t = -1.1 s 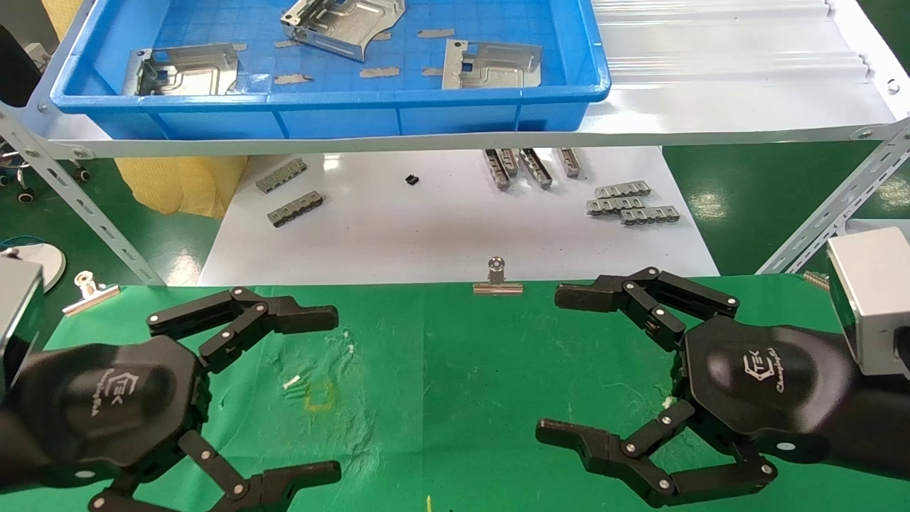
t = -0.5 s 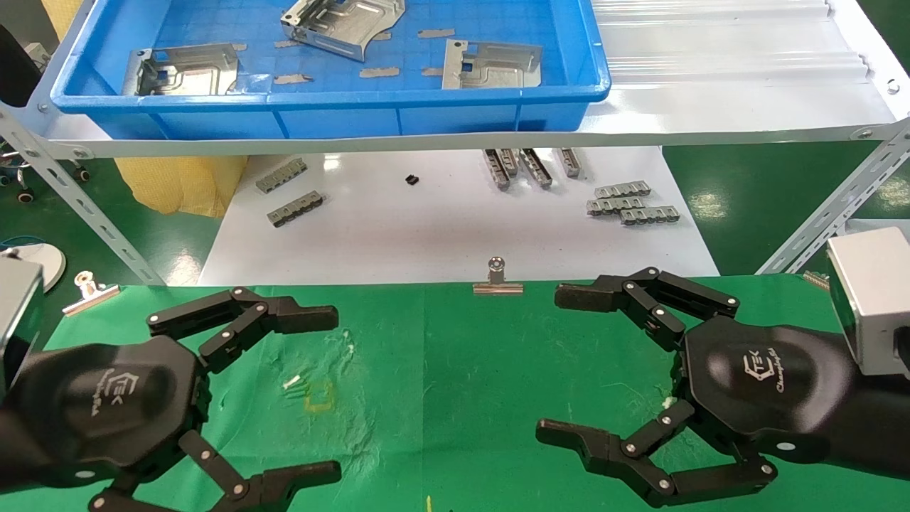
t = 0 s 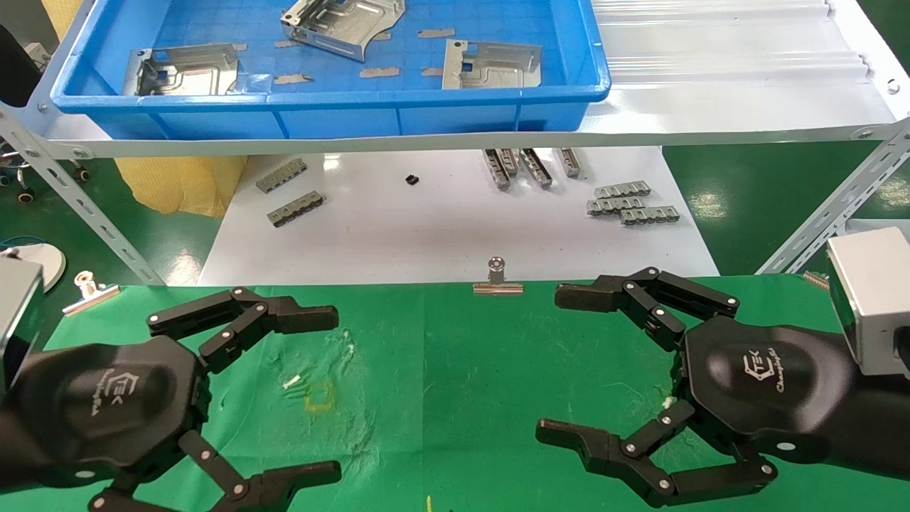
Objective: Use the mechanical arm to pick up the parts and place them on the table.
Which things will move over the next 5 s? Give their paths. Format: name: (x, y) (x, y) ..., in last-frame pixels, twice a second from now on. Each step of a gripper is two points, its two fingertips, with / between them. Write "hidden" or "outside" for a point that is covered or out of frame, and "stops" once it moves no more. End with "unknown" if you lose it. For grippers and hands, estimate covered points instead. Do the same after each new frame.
robot's left gripper: (336, 452)/(333, 325) (336, 452)/(333, 325) (336, 452)/(333, 325) (336, 452)/(333, 325) (336, 452)/(333, 325) (336, 451)/(333, 324) (360, 266)/(337, 174) outside outside (339, 3)/outside outside
robot's right gripper: (546, 430)/(554, 294) (546, 430)/(554, 294) (546, 430)/(554, 294) (545, 427)/(553, 295) (535, 409)/(542, 306) (525, 377)/(529, 329) (523, 357)/(524, 346) (523, 355)/(524, 348) (523, 355)/(524, 348) (523, 367)/(526, 337) (530, 397)/(537, 313)

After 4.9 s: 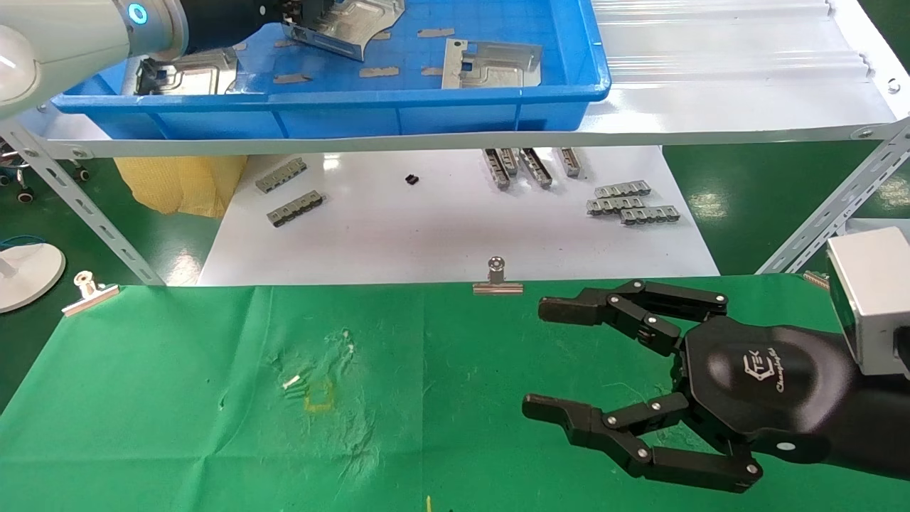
stamped silver metal bracket: (346, 20) (351, 20) hidden hidden (342, 190) (332, 280) (323, 370) (321, 388) stops
robot's left gripper: outside outside outside (369, 1)/outside (333, 224)/(332, 212) (327, 338)/(327, 328) (327, 344)/(327, 330) (325, 339)/(320, 309) (326, 343)/(315, 289) (330, 336)/(315, 269) (333, 343)/(316, 265)
robot's right gripper: (528, 390)/(534, 318) (540, 419)/(548, 300) (546, 429)/(554, 294) stops

